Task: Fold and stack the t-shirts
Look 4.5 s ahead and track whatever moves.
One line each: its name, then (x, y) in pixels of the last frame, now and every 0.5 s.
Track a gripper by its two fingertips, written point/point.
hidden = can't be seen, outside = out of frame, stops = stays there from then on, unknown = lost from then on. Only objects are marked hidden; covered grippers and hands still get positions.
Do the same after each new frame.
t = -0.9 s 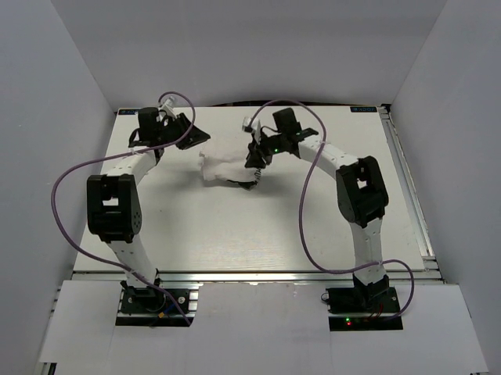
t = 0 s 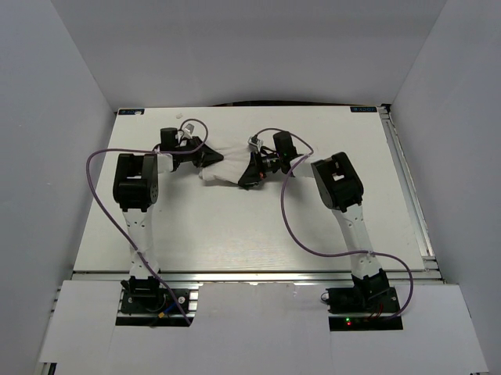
robot's left gripper: (222, 158)/(222, 157) (220, 151)/(221, 149) (217, 133)/(217, 130) (224, 164)/(224, 162) (214, 172)/(215, 170) (207, 143)/(209, 140) (189, 140)/(202, 134) (177, 153)/(193, 151) (177, 156)/(193, 155) (177, 158)/(193, 156)
robot's right gripper: (239, 183)/(239, 183) (241, 181)/(241, 181) (237, 140)/(237, 140) (239, 150)/(239, 150) (243, 151)/(243, 151) (251, 127)/(251, 127) (273, 142)/(277, 138) (290, 152)/(306, 134) (298, 155)/(317, 141) (298, 155)/(319, 142)

